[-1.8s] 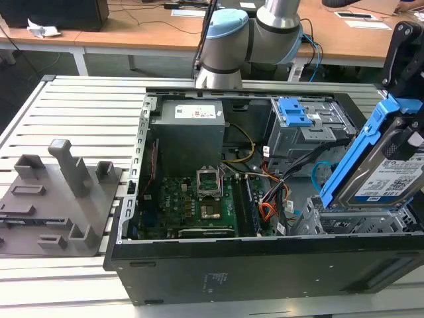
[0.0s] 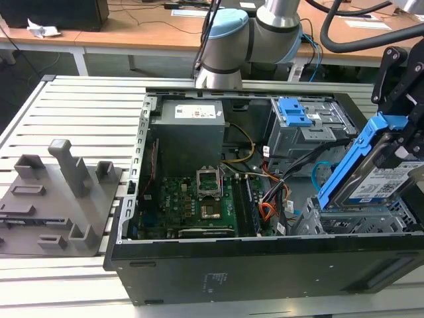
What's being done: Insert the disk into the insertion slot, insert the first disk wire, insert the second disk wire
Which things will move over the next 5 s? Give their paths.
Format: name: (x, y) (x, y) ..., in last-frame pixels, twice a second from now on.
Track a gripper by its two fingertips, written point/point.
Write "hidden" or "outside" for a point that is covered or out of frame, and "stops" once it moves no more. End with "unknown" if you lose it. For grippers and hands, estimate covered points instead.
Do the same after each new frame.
hard disk in blue caddy: (377, 170) (375, 172) (369, 176) (365, 181) (362, 184) (361, 185) (358, 188) (351, 198) (339, 218) (337, 223) (337, 223)
black two-finger gripper: (385, 165)/(382, 154) (383, 167)/(379, 155) (378, 171)/(374, 160) (373, 176)/(370, 164) (371, 179)/(368, 167) (369, 181)/(366, 169) (367, 183)/(364, 172) (366, 186)/(357, 173) (366, 188)/(344, 170) (365, 186)/(345, 171) (360, 179)/(354, 173)

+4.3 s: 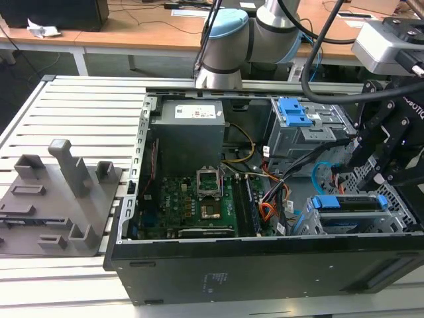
black two-finger gripper: (366, 188)/(342, 170) (362, 182)/(351, 172) (359, 178)/(356, 174) (361, 178)/(357, 174) (362, 180)/(358, 176) (358, 187)/(355, 182) (357, 191)/(354, 187) (357, 194)/(354, 189) (358, 197)/(355, 192) stops

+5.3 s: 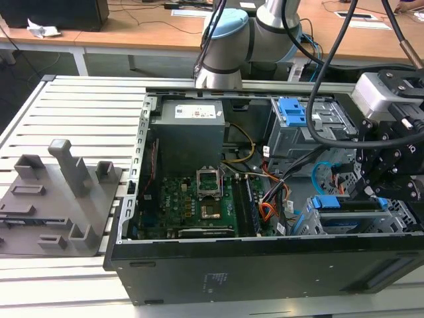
black two-finger gripper: (358, 198)/(355, 193) (363, 203)/(353, 189) (370, 205)/(357, 187) (379, 204)/(365, 186) (381, 201)/(368, 183) (384, 197)/(371, 179) (381, 189)/(369, 172) (376, 181)/(364, 164) (372, 175)/(360, 158) (370, 173)/(358, 156) (364, 171)/(353, 154)

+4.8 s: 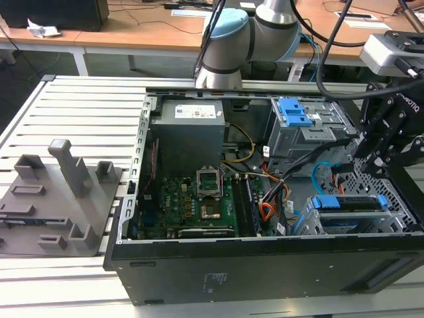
black two-finger gripper: (368, 172)/(357, 156) (358, 170)/(348, 154) (350, 170)/(341, 154) (348, 172)/(340, 156) (347, 173)/(339, 158) (347, 173)/(340, 160) (345, 171)/(342, 165) (345, 170)/(343, 166) (346, 171)/(344, 167) (349, 174)/(346, 170) (351, 177)/(349, 173)

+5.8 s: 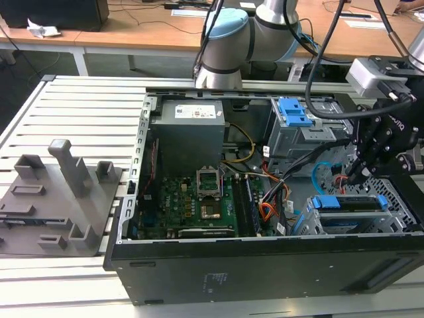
multicoloured power wire with black connector: (348, 181) (349, 181) (349, 182) (350, 183) (350, 184) (351, 186) (352, 187) (353, 188) stops
black two-finger gripper: (356, 182)/(353, 178) (356, 183)/(353, 178) (357, 184)/(354, 179) (357, 185)/(354, 180) (358, 187)/(355, 182) (359, 190)/(357, 185) (360, 191)/(358, 187) (361, 193)/(358, 188) (362, 194)/(359, 190) stops

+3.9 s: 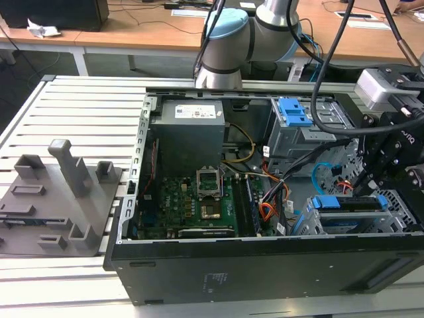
black two-finger gripper: (362, 194)/(359, 189) (363, 195)/(360, 190) (364, 196)/(361, 191) (364, 197)/(361, 192) (364, 198)/(362, 193) (364, 199)/(362, 194) (365, 200)/(362, 196) (365, 201)/(362, 196) (366, 201)/(363, 196) (369, 198)/(364, 190) (372, 195)/(365, 185)

